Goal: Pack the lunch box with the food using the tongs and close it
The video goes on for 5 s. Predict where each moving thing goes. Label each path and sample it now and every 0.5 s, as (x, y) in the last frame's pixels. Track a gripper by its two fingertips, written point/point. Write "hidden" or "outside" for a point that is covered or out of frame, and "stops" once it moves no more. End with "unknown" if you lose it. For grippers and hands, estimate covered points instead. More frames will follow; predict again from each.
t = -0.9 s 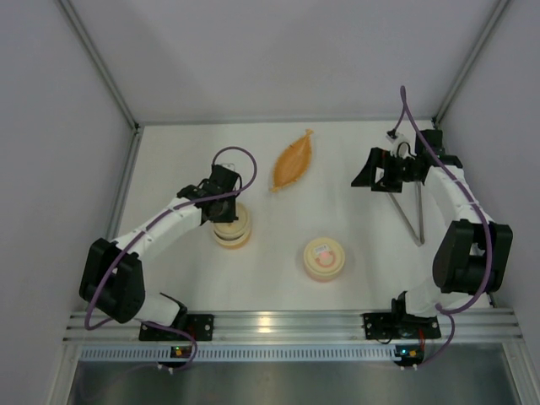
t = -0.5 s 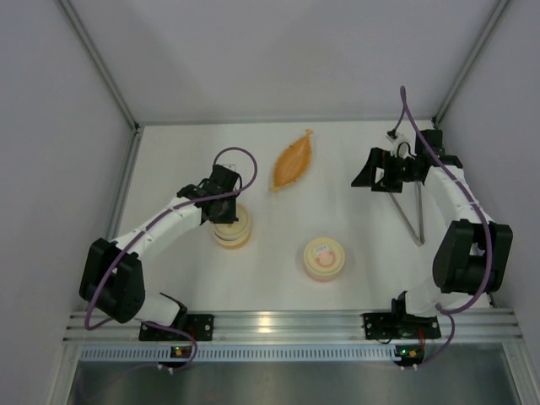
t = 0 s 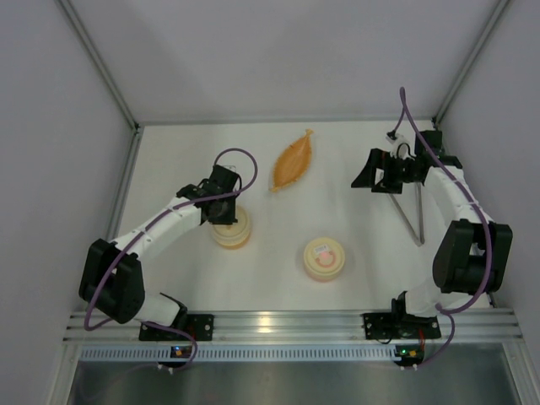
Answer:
cream round lid with orange handle: (230, 225) (230, 227) (232, 228) (245, 235) (253, 240) stops
round yellow lunch box container: (231, 230) (231, 232) (233, 233) (246, 239) (253, 243) stops
robot's left gripper: (229, 222)/(230, 222) (229, 225)/(230, 225) (230, 227)/(230, 227) (244, 234)/(244, 235) (254, 235)/(255, 238) (253, 228)/(255, 243) (252, 219)/(254, 223) (253, 237)/(254, 238) (257, 244)/(258, 246) (252, 217)/(261, 230) (245, 224)/(255, 232)
robot's right gripper: (353, 185)/(372, 190) (352, 186)/(371, 190) (352, 188)/(371, 193) (352, 189)/(370, 194) (352, 189)/(370, 195) (352, 190)/(370, 195) (351, 189)/(369, 195) (351, 189)/(369, 195) (351, 189)/(369, 195) (352, 192)/(371, 195) (357, 209)/(375, 206)

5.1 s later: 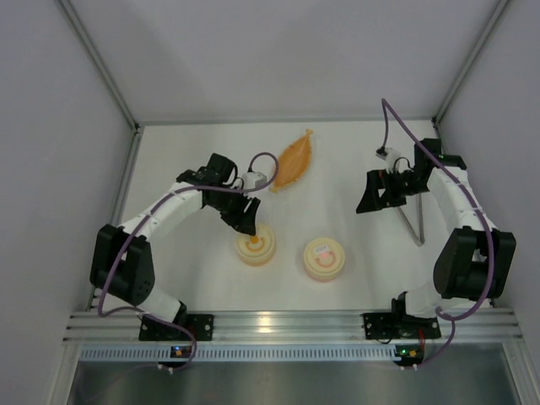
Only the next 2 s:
cream round lid with orange handle: (255, 242) (259, 247) (267, 260) (271, 257) (271, 253)
round yellow lunch box container: (256, 246) (260, 252) (267, 264) (271, 260) (271, 258)
robot's left gripper: (246, 226)/(255, 234) (248, 230)/(256, 236) (271, 246)/(274, 252) (265, 219)/(279, 236) (191, 177)/(216, 184)
robot's right gripper: (357, 211)/(375, 207) (357, 212)/(375, 208) (357, 211)/(374, 208) (358, 211)/(375, 207) (363, 192)/(385, 187)

